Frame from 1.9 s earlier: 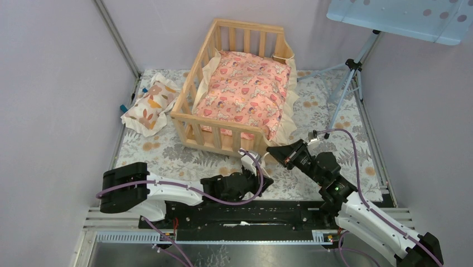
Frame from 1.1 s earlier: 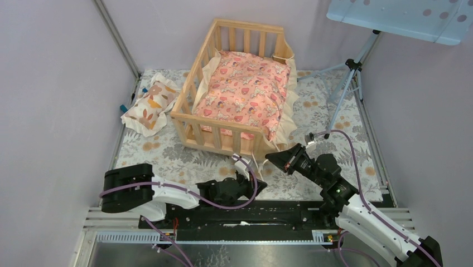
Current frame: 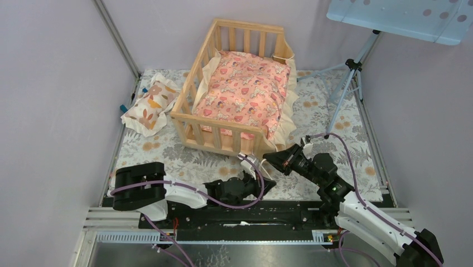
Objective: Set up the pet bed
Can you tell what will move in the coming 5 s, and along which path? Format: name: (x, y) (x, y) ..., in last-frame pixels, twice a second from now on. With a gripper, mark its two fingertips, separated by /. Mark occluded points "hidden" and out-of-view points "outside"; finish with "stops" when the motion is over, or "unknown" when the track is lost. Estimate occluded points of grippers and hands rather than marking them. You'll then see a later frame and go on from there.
robot's left gripper: (275, 182)/(276, 183) (279, 181)/(279, 181) (279, 177)/(279, 177) (275, 176)/(275, 176) (268, 169)/(268, 169) (265, 167)/(266, 167) (267, 164)/(267, 164) (267, 164)/(267, 164) (267, 163)/(267, 163) (260, 162)/(271, 162) (246, 163)/(257, 168)
robot's right gripper: (263, 155)/(263, 155) (264, 163)/(264, 163) (266, 162)/(269, 165) (273, 164)/(278, 166) (274, 166)/(280, 163) (267, 172)/(273, 166) (265, 172)/(269, 166) (264, 172)/(267, 168) (265, 170)/(265, 170) (266, 169)/(266, 169) (270, 171)/(270, 171)

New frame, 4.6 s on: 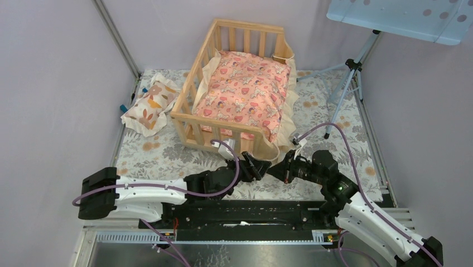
robot's left gripper: (259, 162)/(270, 162) (246, 163)/(257, 169) (254, 167)/(260, 181) (265, 168)/(267, 178) (270, 162)/(270, 172) (272, 162)/(272, 170) (271, 162)/(271, 171) (267, 156)/(268, 166) (264, 156)/(265, 164) (264, 159)/(265, 165) (267, 160)/(267, 168)
robot's right gripper: (266, 170)/(266, 170) (270, 172)/(270, 172) (273, 175)/(273, 175) stops

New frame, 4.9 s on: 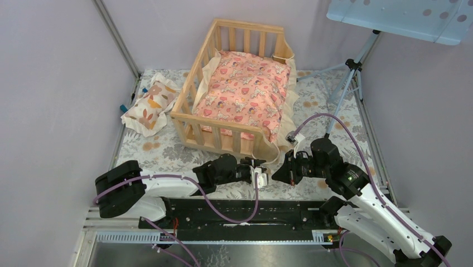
robot's left gripper: (266, 161)/(267, 169) (268, 161)/(269, 165) (272, 168)/(272, 169) stops
robot's right gripper: (272, 176)/(272, 176) (272, 176)/(272, 176) (273, 168)/(273, 168) (272, 159)/(272, 159) (272, 161)/(272, 161) (270, 160)/(276, 158) (273, 161)/(277, 159) (267, 156)/(270, 154) (268, 157)/(269, 157) (268, 160)/(272, 159) (271, 154)/(274, 153)

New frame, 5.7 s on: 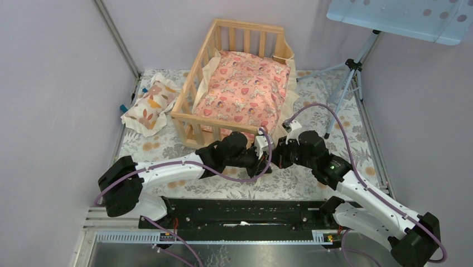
robot's left gripper: (272, 170)/(272, 170) (273, 169)/(273, 170) (273, 169)/(273, 170) (273, 169)/(273, 169) (274, 170)/(274, 170) (274, 168)/(274, 169) (273, 168)/(273, 168) (273, 167)/(273, 168) (274, 167)/(275, 169) (273, 165)/(274, 169) (272, 160)/(274, 164)
robot's right gripper: (267, 157)/(267, 157) (273, 157)/(274, 157) (271, 153)/(271, 153) (270, 160)/(270, 160) (278, 154)/(283, 152) (277, 164)/(284, 160) (269, 166)/(276, 159) (271, 160)/(271, 160) (273, 163)/(273, 163) stops

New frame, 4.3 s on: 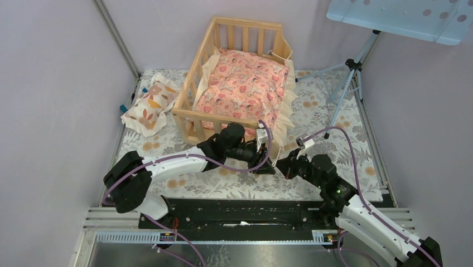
robot's left gripper: (274, 166)/(275, 170) (273, 162)/(274, 166) (271, 156)/(275, 162) (262, 146)/(268, 152) (253, 158)/(262, 166) (257, 164)/(272, 176) (263, 162)/(276, 170) (265, 159)/(273, 163) (265, 165)/(265, 165) (259, 160)/(259, 160) (246, 158)/(246, 158)
robot's right gripper: (274, 162)/(274, 162) (275, 163)/(275, 163) (275, 162)/(275, 162) (275, 162)/(275, 162) (277, 162)/(277, 162) (278, 161)/(278, 161) (278, 161)/(278, 161) (278, 161)/(278, 161) (285, 164)/(285, 164) (296, 165)/(296, 165) (300, 164)/(300, 164)

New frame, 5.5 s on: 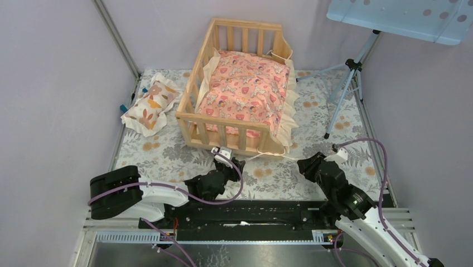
cream pillow with orange leaf print: (151, 105) (151, 105) (151, 105) (151, 105) (151, 105) (151, 105) (150, 101) (147, 91) (181, 62) (229, 91) (255, 107)
robot's left gripper: (236, 157)/(244, 161) (229, 155)/(245, 162) (213, 88)/(231, 91) (167, 84)/(186, 77) (160, 91)/(178, 82) (143, 98)/(161, 89) (150, 101)/(154, 99) (147, 90)/(148, 90) (167, 54)/(168, 53) (234, 88)/(235, 89) (255, 100)/(256, 101)
robot's right gripper: (298, 161)/(303, 163) (298, 142)/(308, 144) (263, 71)/(271, 71) (243, 93)/(246, 94) (243, 73)/(248, 75) (255, 80)/(262, 80) (262, 96)/(269, 95) (270, 95)/(278, 94) (283, 95)/(295, 93) (278, 97)/(290, 91) (267, 95)/(273, 96)

